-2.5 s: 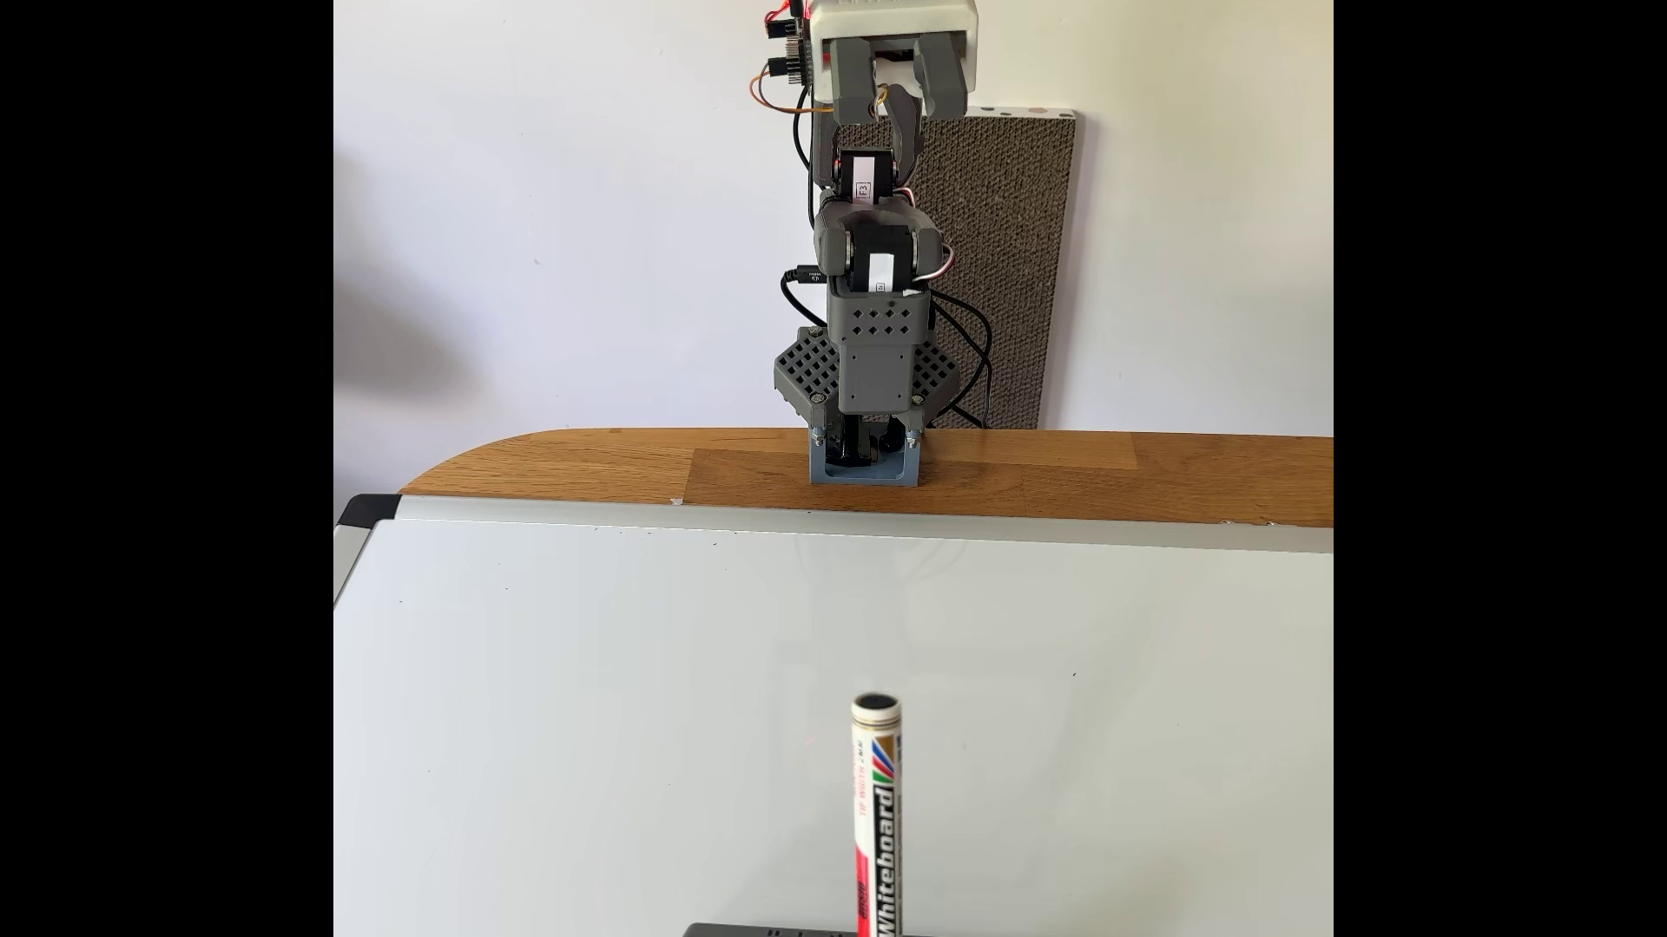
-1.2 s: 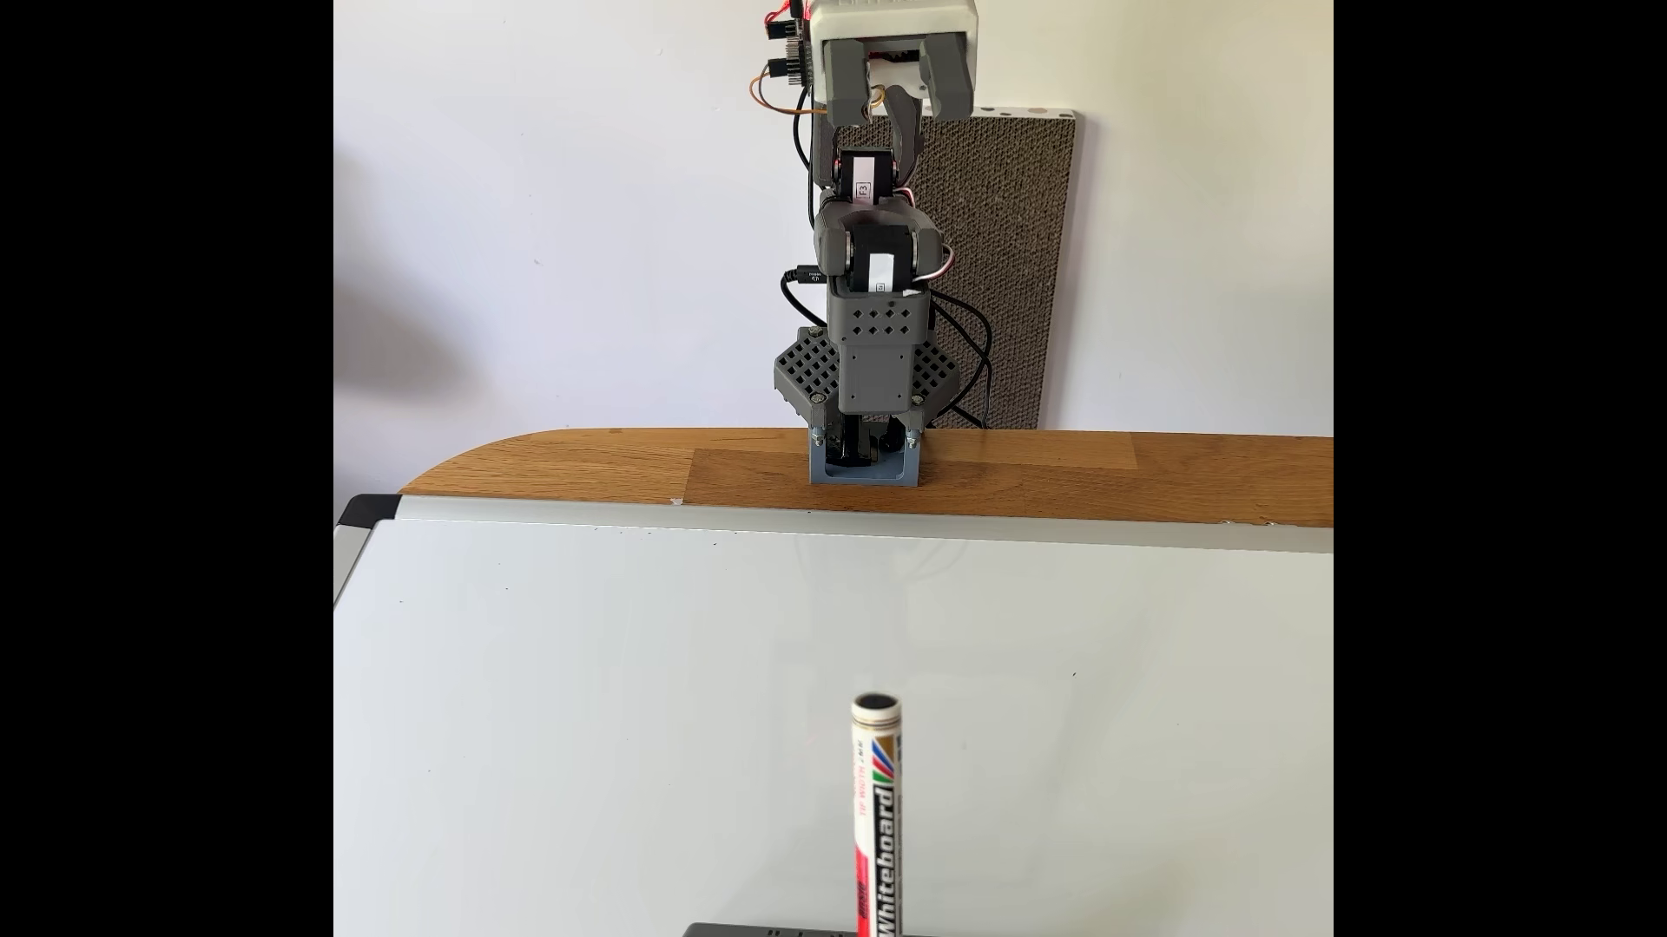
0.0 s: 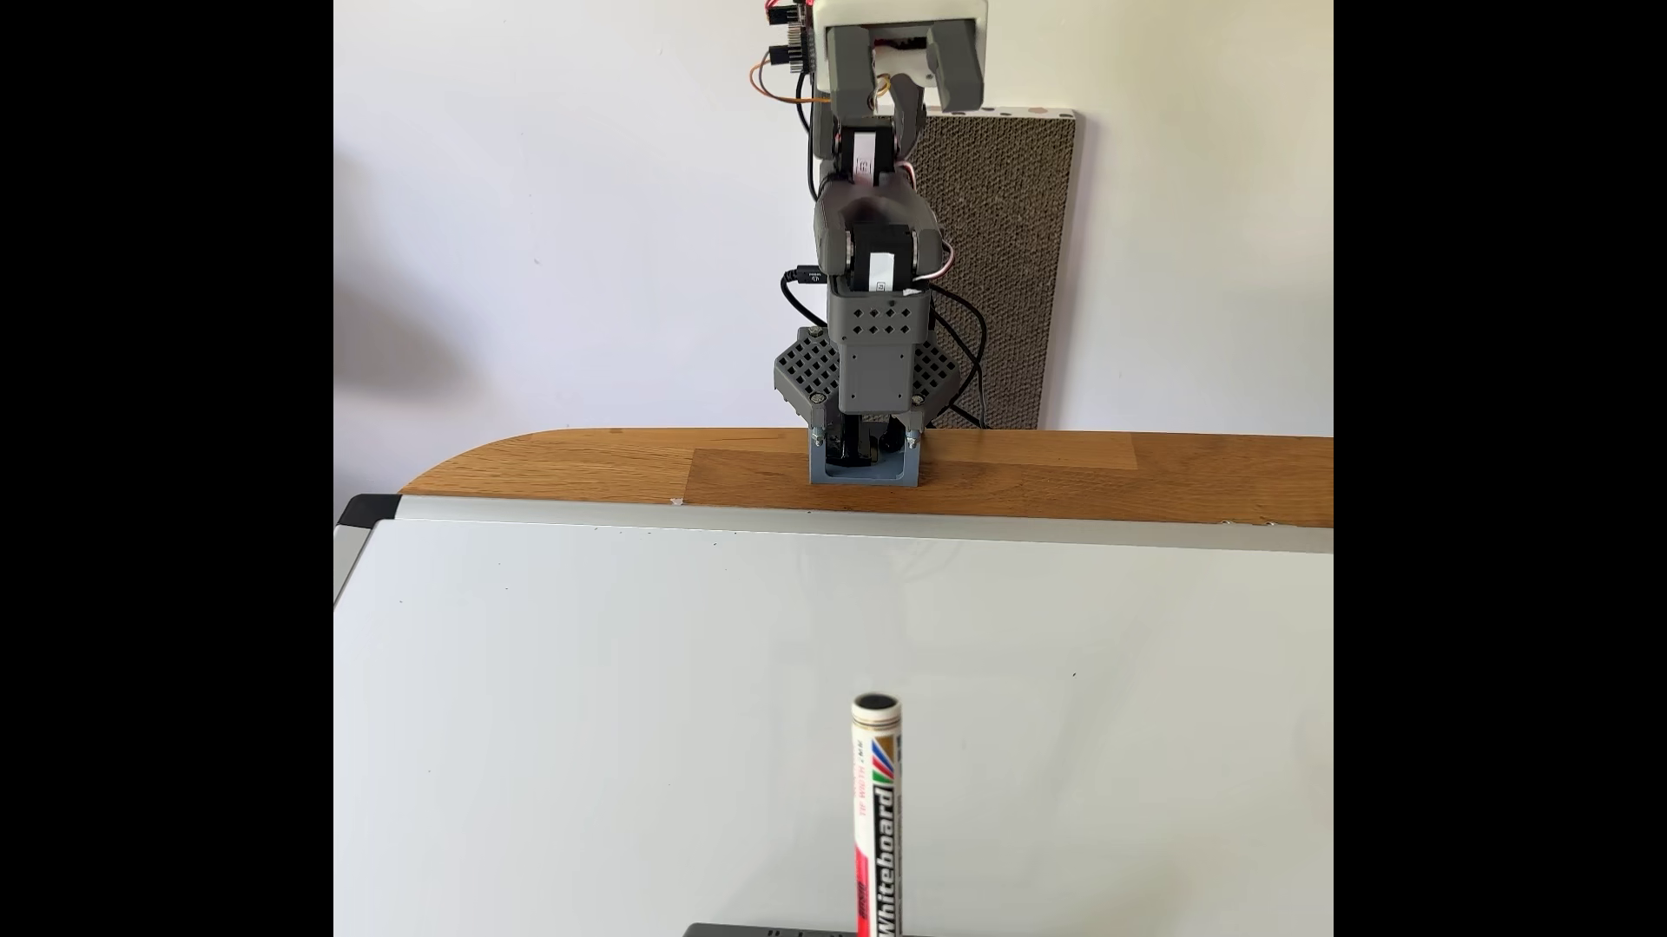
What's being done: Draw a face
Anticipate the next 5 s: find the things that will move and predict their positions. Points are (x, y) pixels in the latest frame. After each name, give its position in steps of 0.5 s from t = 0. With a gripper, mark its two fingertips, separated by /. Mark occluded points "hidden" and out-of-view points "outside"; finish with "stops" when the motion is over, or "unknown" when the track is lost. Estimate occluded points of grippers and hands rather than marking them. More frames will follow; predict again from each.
gripper: (901, 124)/outside (919, 221)/(941, 32) (919, 330)/(1002, 168) (925, 517)/(1034, 486) (886, 625)/(976, 677) (913, 630)/(1025, 694) (905, 671)/(1007, 760) (894, 663)/(984, 781) (891, 660)/(1000, 784) (890, 679)/(995, 831) (888, 679)/(998, 831)

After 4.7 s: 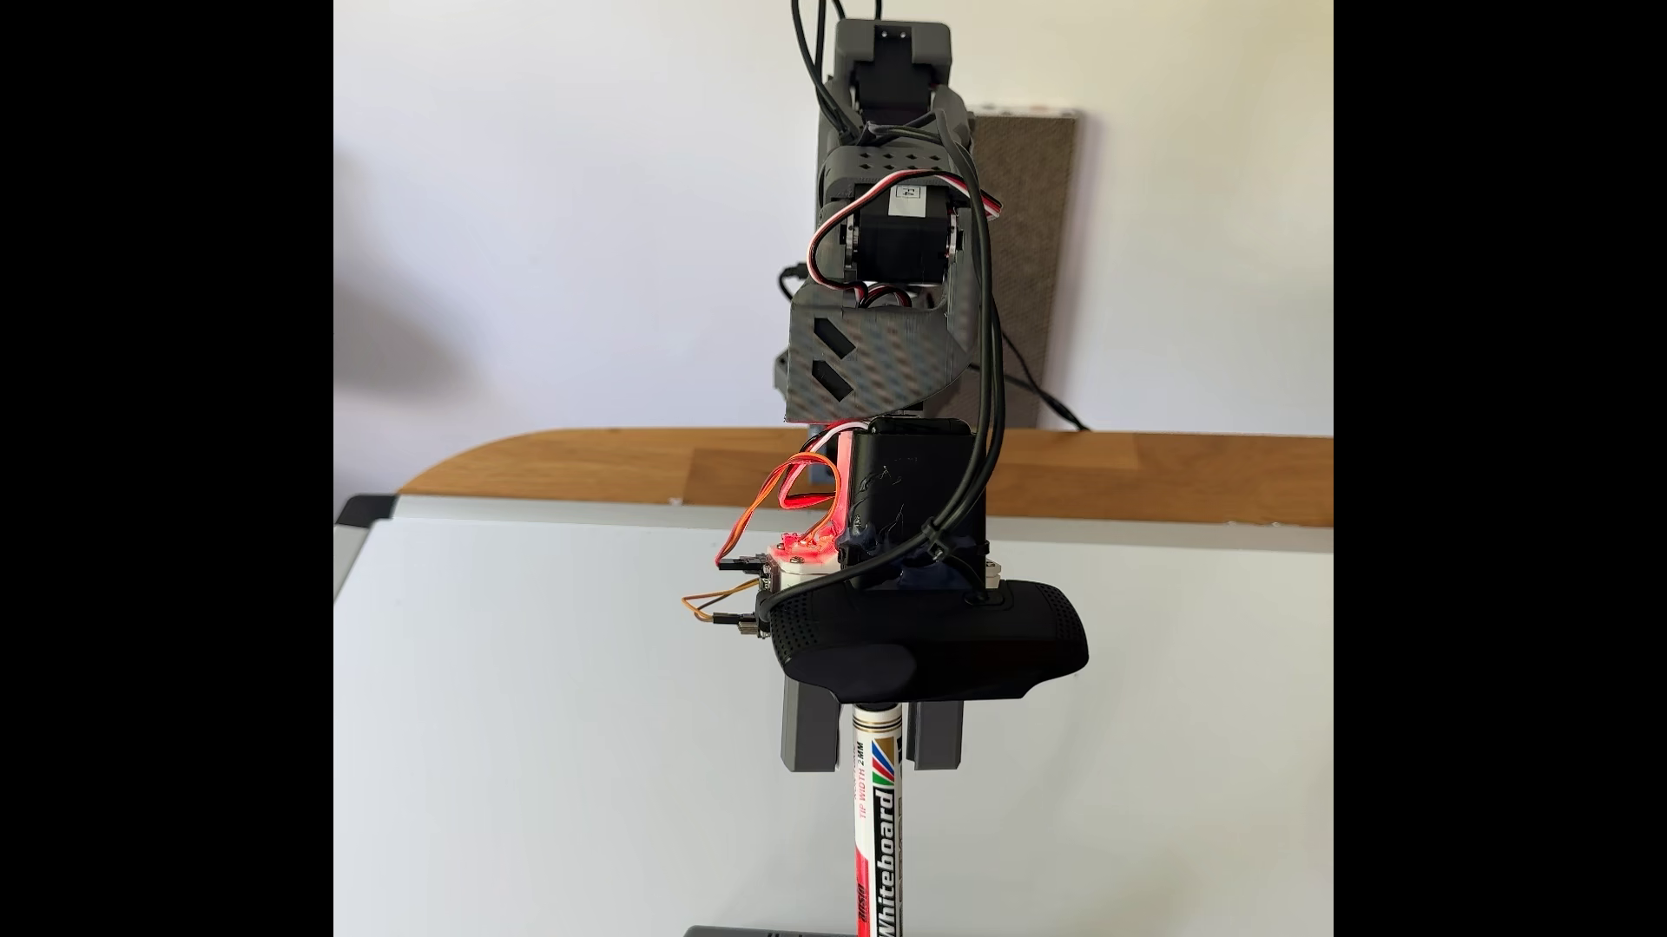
gripper: (890, 679)/(995, 831) (889, 696)/(989, 839) (888, 700)/(996, 839) (891, 732)/(972, 842) (917, 732)/(1002, 830) (919, 740)/(991, 824) (918, 752)/(946, 784) (918, 750)/(935, 770) (918, 744)/(920, 746) (915, 739)/(916, 741) (906, 708)/(907, 710)

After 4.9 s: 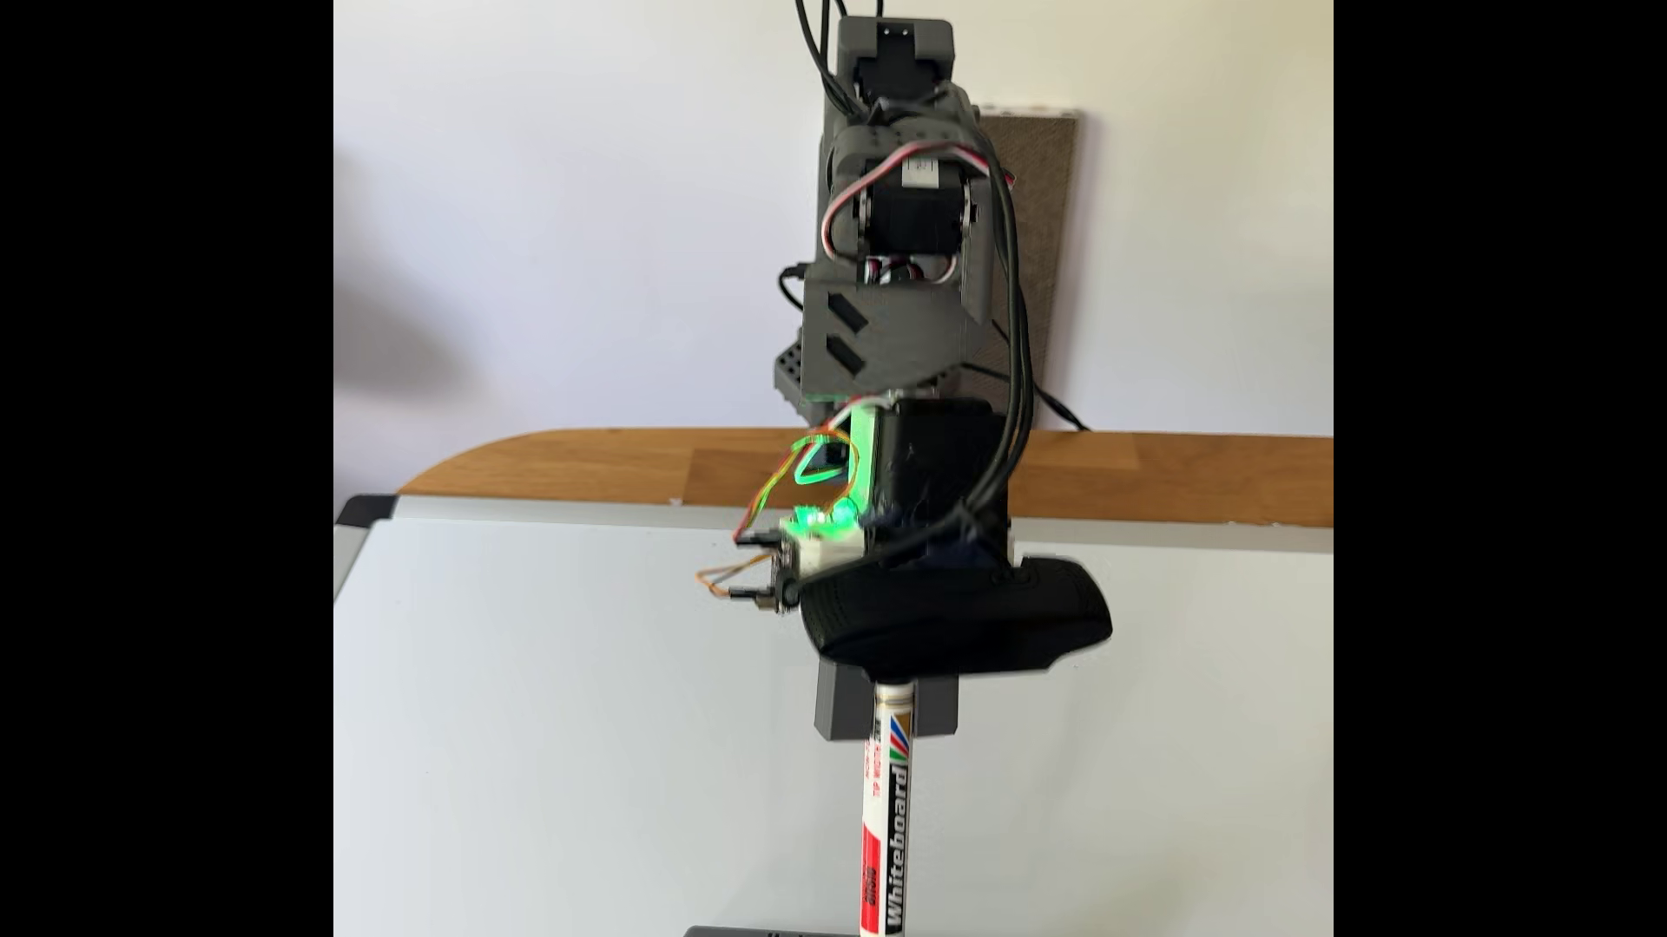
whiteboard marker: (888, 843) (885, 763) (909, 624) (1015, 512) (1046, 556) (971, 654) (988, 630) (1032, 667) (1037, 734) (1024, 747) (1003, 698)
gripper: (905, 722)/(906, 725) (906, 663)/(907, 664) (908, 509)/(909, 510) (1005, 413)/(1007, 413) (1033, 443)/(1037, 442) (972, 561)/(975, 561) (983, 525)/(986, 525) (1030, 566)/(1033, 566) (1040, 621)/(1043, 621) (1025, 636)/(1028, 636) (1005, 597)/(1008, 597)

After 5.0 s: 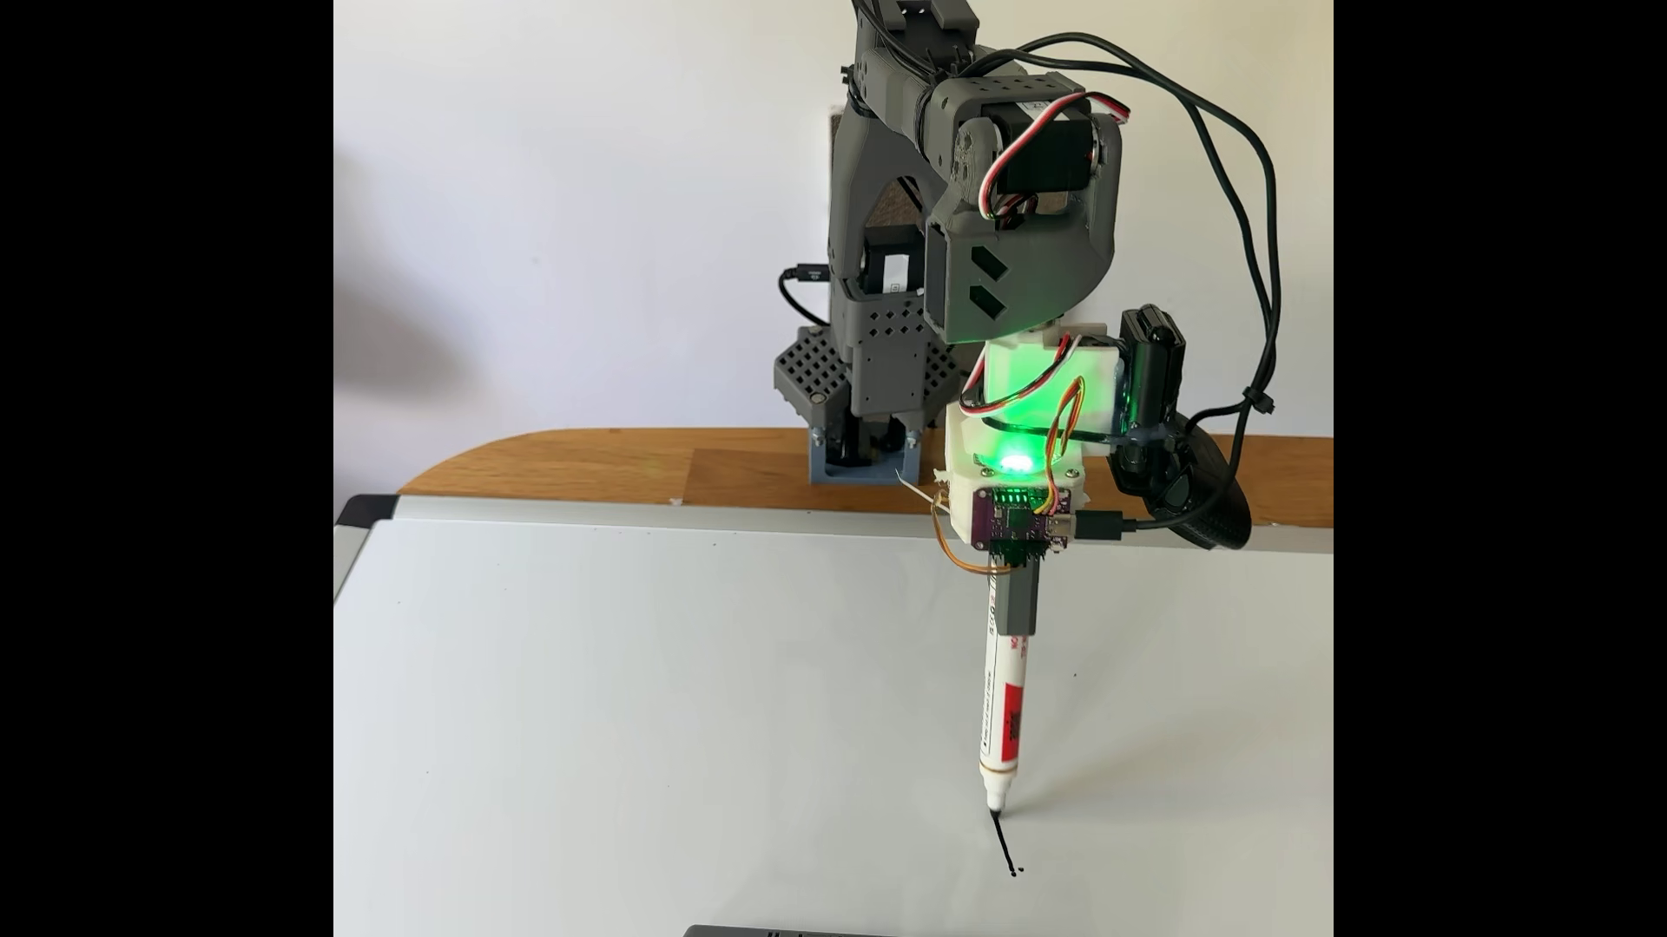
whiteboard marker: (1003, 698) (925, 707) (844, 724) (818, 752) (820, 731) (871, 672) (935, 604) (998, 537) (1029, 545) (1053, 572) (1056, 590)
gripper: (1005, 597)/(1008, 597) (982, 594)/(986, 594) (830, 606)/(833, 606) (826, 645)/(830, 645) (828, 629)/(831, 629) (832, 590)/(835, 590) (844, 553)/(847, 554) (973, 416)/(975, 416) (1067, 437)/(1069, 438) (1071, 476)/(1072, 477) (1078, 496)/(1079, 497)

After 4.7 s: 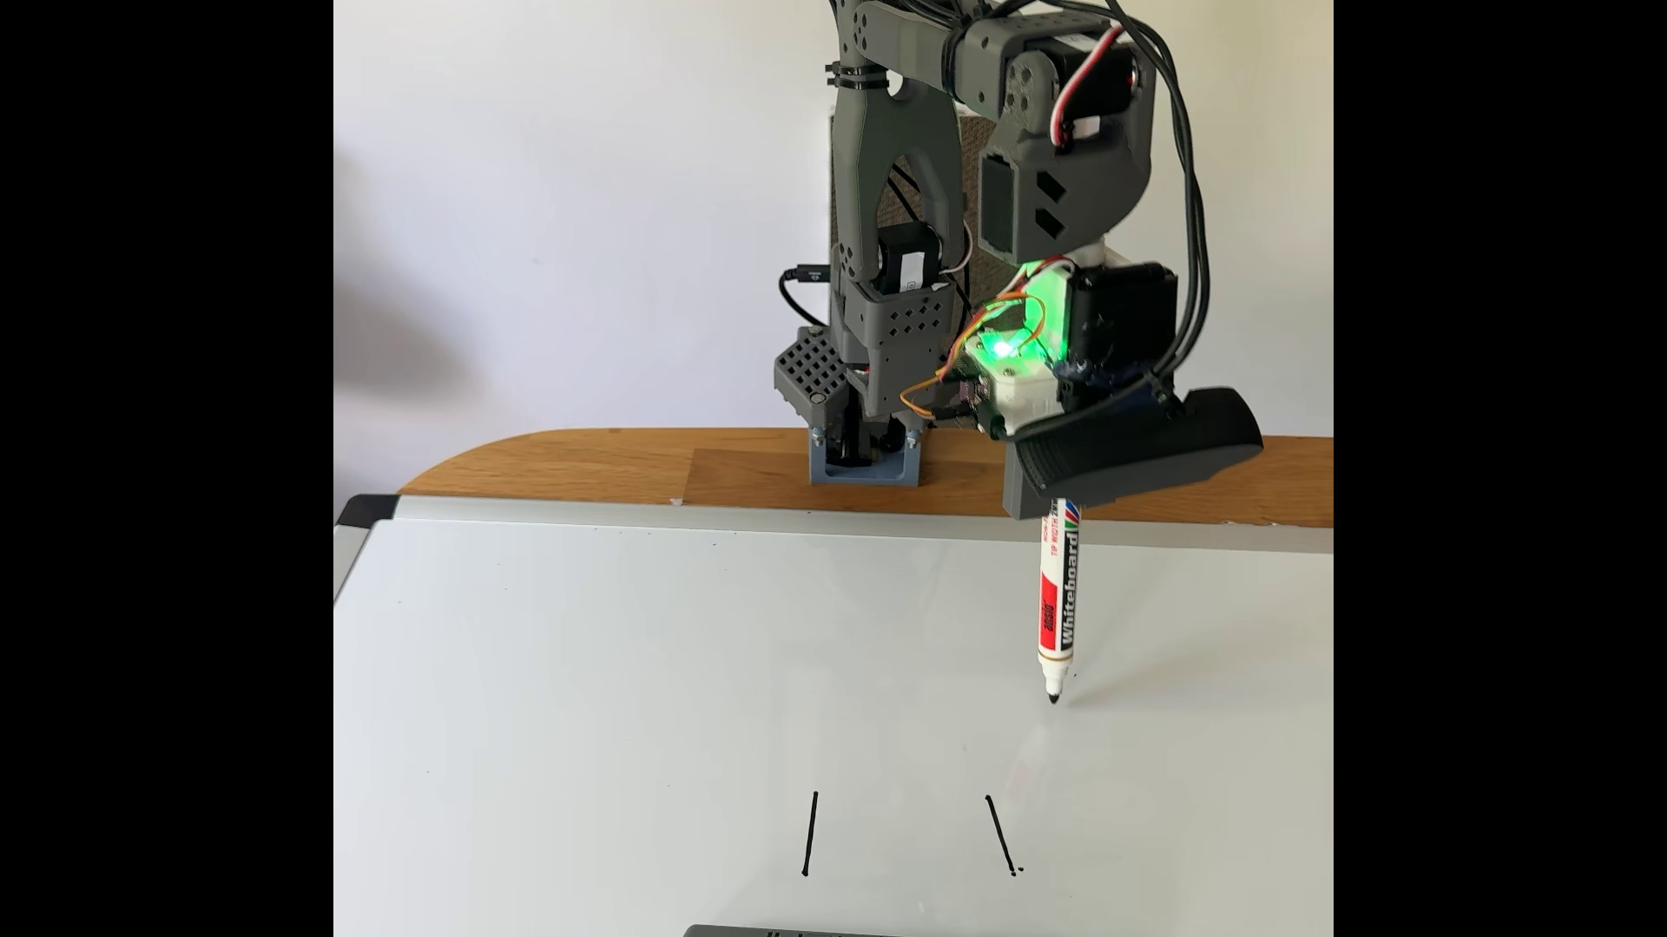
whiteboard marker: (1060, 583) (1054, 594) (988, 604) (899, 611) (779, 606) (733, 599) (758, 580) (800, 531) (954, 347) (943, 251) (960, 170)
gripper: (1071, 482)/(1073, 484) (1067, 499)/(1068, 501) (1000, 516)/(1000, 518) (898, 526)/(898, 527) (785, 519)/(785, 521) (733, 508)/(732, 509) (778, 496)/(777, 497) (822, 440)/(822, 441) (943, 283)/(944, 282) (926, 194)/(926, 192) (933, 160)/(934, 158)

